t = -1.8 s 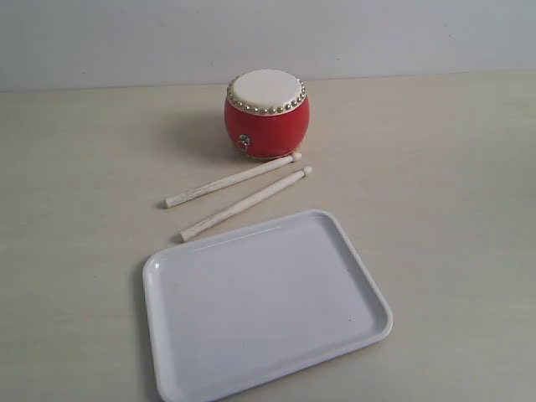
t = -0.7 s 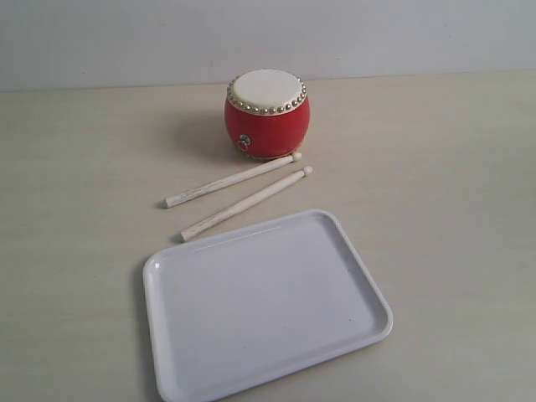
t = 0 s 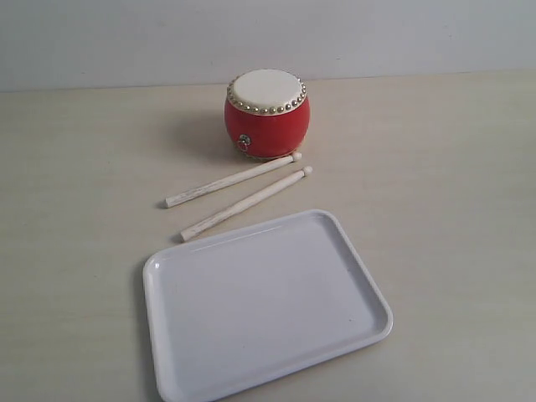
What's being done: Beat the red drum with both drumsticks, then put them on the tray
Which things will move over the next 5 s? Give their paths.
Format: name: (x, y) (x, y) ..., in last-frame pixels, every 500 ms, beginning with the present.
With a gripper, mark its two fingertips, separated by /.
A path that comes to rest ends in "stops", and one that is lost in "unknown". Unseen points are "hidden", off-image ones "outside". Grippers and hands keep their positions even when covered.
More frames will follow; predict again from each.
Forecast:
wooden drumstick: (232, 180) (232, 180) (232, 180) (232, 180) (232, 180) (232, 180) (232, 180) (232, 180) (231, 180) (231, 179) (237, 148)
robot's left gripper: outside outside (53, 34)/(54, 35) (160, 138)/(161, 138) (159, 151)/(159, 151) (183, 161)/(185, 164) (184, 165)/(195, 180) (184, 180)/(194, 195) (183, 187)/(192, 201) (183, 189)/(191, 202) (195, 186)/(199, 194)

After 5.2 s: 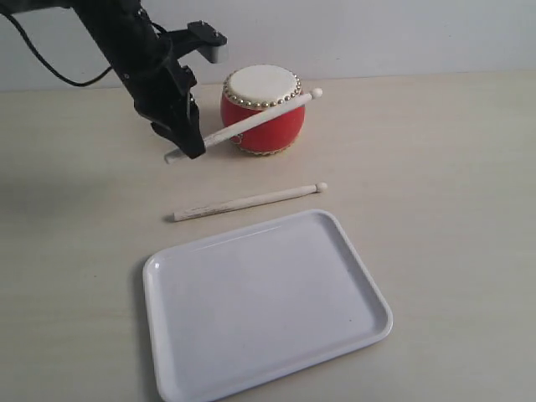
wooden drumstick: (242, 126) (212, 113) (181, 99) (151, 85) (142, 79) (132, 73) (118, 65) (103, 56) (90, 44) (26, 32) hidden
robot's left gripper: (192, 146)/(197, 154) (165, 176)/(173, 187) (132, 163)/(143, 175) (123, 154)/(135, 165) (121, 146)/(133, 157) (116, 134)/(129, 144) (107, 131)/(120, 140) (96, 115)/(111, 124) (84, 99)/(99, 108) (30, 68)/(48, 79) outside
robot's right gripper: outside outside outside outside outside outside (319, 69)/(335, 77) (261, 125)/(283, 146) (237, 144)/(254, 173) (227, 162)/(245, 188) (227, 188)/(242, 214)

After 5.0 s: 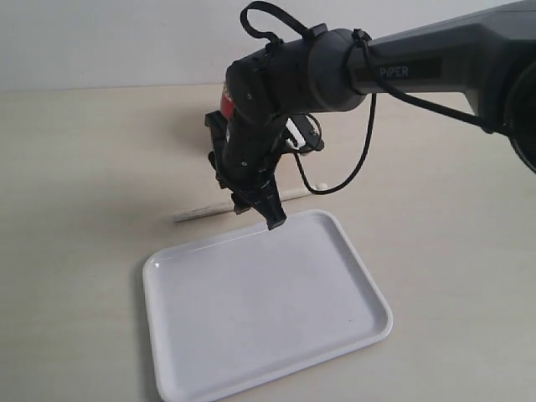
wooden drumstick: hidden hidden hidden hidden hidden hidden (14, 49) (117, 88) (169, 100) (179, 107) (184, 109)
wooden drumstick: (250, 203) (250, 203) (250, 203) (252, 196) (258, 179) (265, 162) (320, 74) (358, 64) (355, 83) (380, 99) (384, 115)
robot's left gripper: outside outside outside outside outside outside (8, 104)/(27, 113) (87, 145)/(102, 152) (132, 150)/(145, 155) (154, 172)/(167, 176) (148, 137)/(160, 142)
robot's right gripper: (227, 188)/(242, 214) (225, 192)/(237, 218) (225, 196)/(237, 221) (226, 199)/(235, 218) (227, 204)/(233, 214) (246, 169)/(254, 179) (313, 80)/(327, 82) (353, 80)/(367, 74) (359, 106)/(372, 99) (423, 137)/(436, 130) (348, 133)/(360, 130)

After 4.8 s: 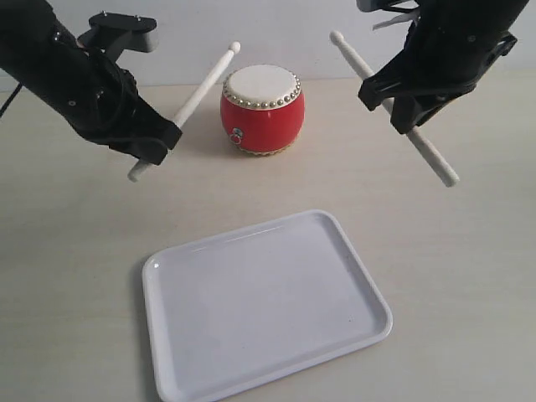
wooden drumstick: (184, 111) (183, 105) (182, 98) (187, 112) (198, 146) (198, 139) (192, 118) (175, 75) (175, 60) (180, 52) (136, 92)
wooden drumstick: (395, 109) (366, 124) (337, 140) (319, 124) (317, 74) (316, 73) (315, 92) (313, 141) (321, 147) (331, 142) (348, 118)
robot's left gripper: (149, 154)/(162, 158) (152, 146)/(164, 151) (148, 131)/(160, 135) (151, 124)/(163, 128) (162, 191)/(173, 196) (147, 128)/(159, 133) (169, 207)/(179, 212) (144, 120)/(155, 124) (185, 190)/(195, 194) (166, 102)/(177, 105) (128, 168)/(139, 171)
robot's right gripper: (394, 129)/(406, 123) (320, 120)/(332, 117) (318, 119)/(329, 116) (318, 139)/(329, 136) (318, 97)/(329, 95) (313, 166)/(324, 164) (318, 88)/(330, 85) (316, 178)/(326, 175) (322, 84)/(334, 81) (336, 152)/(346, 147) (350, 114)/(360, 108)

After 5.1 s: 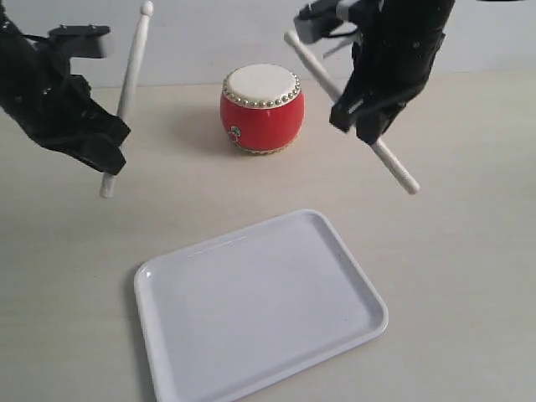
wooden drumstick: (126, 100) (86, 89) (61, 81) (60, 80) (60, 80) (72, 89) (91, 105) (94, 133) (92, 170) stops
wooden drumstick: (352, 113) (275, 188) (233, 237) (235, 249) (235, 257) (239, 265) stops
robot's left gripper: (107, 165)/(119, 169) (73, 163)/(87, 166) (68, 148)/(82, 150) (69, 147)/(84, 149) (70, 146)/(84, 149) (77, 161)/(92, 163) (121, 190)/(132, 192) (143, 229)/(152, 234) (145, 259)/(153, 260) (147, 263)/(155, 266) (147, 264)/(155, 269)
robot's right gripper: (364, 145)/(372, 137) (281, 209)/(277, 195) (270, 238)/(266, 225) (270, 255)/(265, 242) (271, 260)/(263, 240) (278, 252)/(282, 227) (242, 155)/(264, 132) (223, 134)/(251, 126) (196, 194)/(237, 175) (113, 219)/(169, 186) (79, 223)/(128, 196)

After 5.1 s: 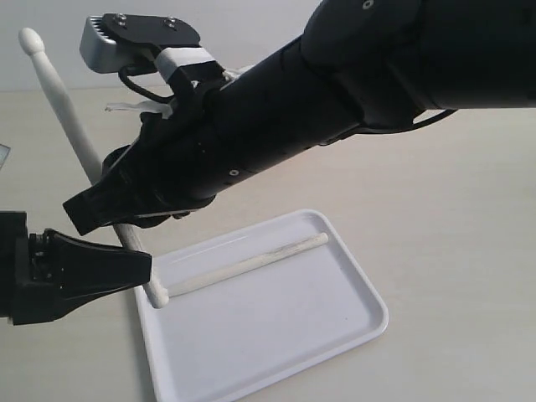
wooden drumstick: (94, 169) (156, 143) (265, 148) (305, 244) (259, 295) (247, 296) (240, 275) stops
robot's left gripper: (147, 264)/(155, 269) (144, 256)/(161, 266) (143, 191)/(144, 191) (38, 115)/(38, 115) (40, 122)/(40, 122) (40, 123)/(40, 123) (42, 137)/(42, 137) (1, 168)/(1, 168) (5, 179)/(5, 179) (15, 184)/(15, 184) outside
robot's right gripper: (88, 218)/(117, 203) (121, 178)/(136, 171) (294, 181)/(303, 171) (330, 264)/(328, 248) (284, 290)/(278, 276) (278, 308)/(270, 286) (301, 288)/(300, 282) (403, 217)/(403, 217) (457, 183)/(458, 183) stops

